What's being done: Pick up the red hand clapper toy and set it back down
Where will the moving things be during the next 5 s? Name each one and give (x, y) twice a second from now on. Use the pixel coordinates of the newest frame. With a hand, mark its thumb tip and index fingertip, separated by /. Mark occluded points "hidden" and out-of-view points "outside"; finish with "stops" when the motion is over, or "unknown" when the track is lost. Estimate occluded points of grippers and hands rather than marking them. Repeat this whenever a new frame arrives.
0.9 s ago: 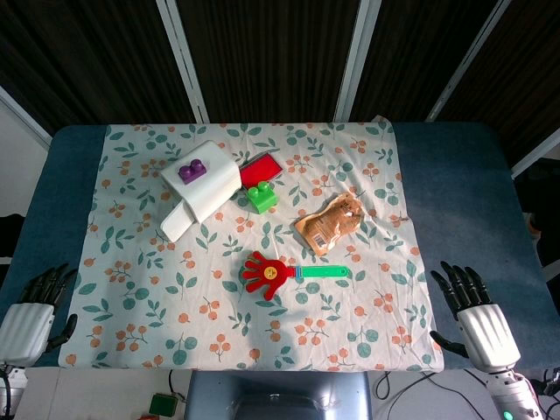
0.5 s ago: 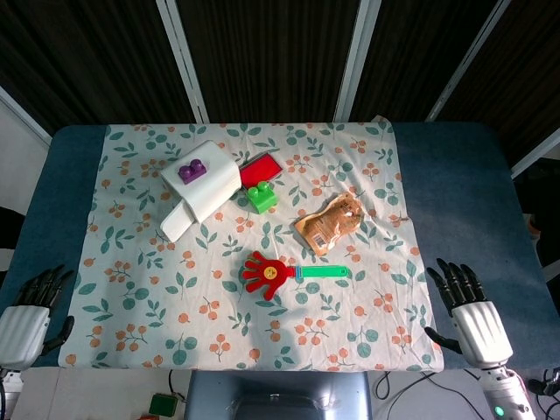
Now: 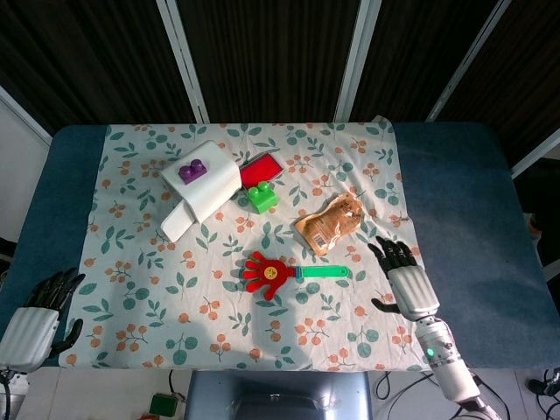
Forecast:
red hand clapper toy: (289, 274) (289, 274) (289, 274) (287, 274) (285, 273) (283, 271) (280, 267) (275, 264) (273, 256) (297, 250) (280, 268)
left robot hand: (80, 320)/(84, 276) (80, 322)/(85, 276) (76, 321)/(79, 275) (72, 320)/(75, 274) stops
right robot hand: (372, 300)/(368, 245) (330, 279)/(326, 255) (319, 279)/(317, 260) (311, 278)/(310, 264) (308, 277)/(307, 265) (306, 275)/(305, 262) (303, 273)/(302, 261) (298, 272)/(298, 260) (303, 270)/(303, 256) (329, 269)/(330, 254) (312, 280)/(312, 265)

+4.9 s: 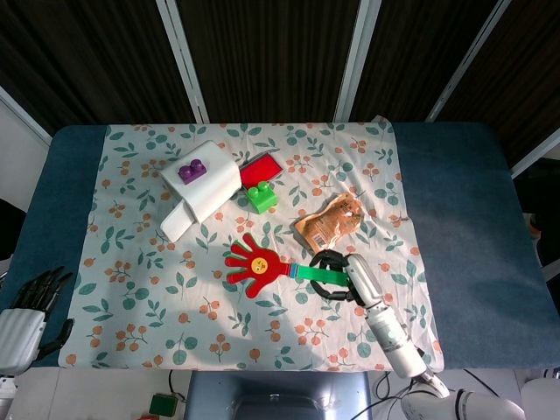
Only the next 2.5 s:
red hand clapper toy: (279, 269) (284, 266) (289, 267) (290, 281) stops
right robot hand: (312, 280)/(311, 266) (315, 278)/(315, 264) (318, 279)/(317, 264) (318, 289)/(315, 268) (344, 295)/(339, 242) (405, 300)/(403, 242)

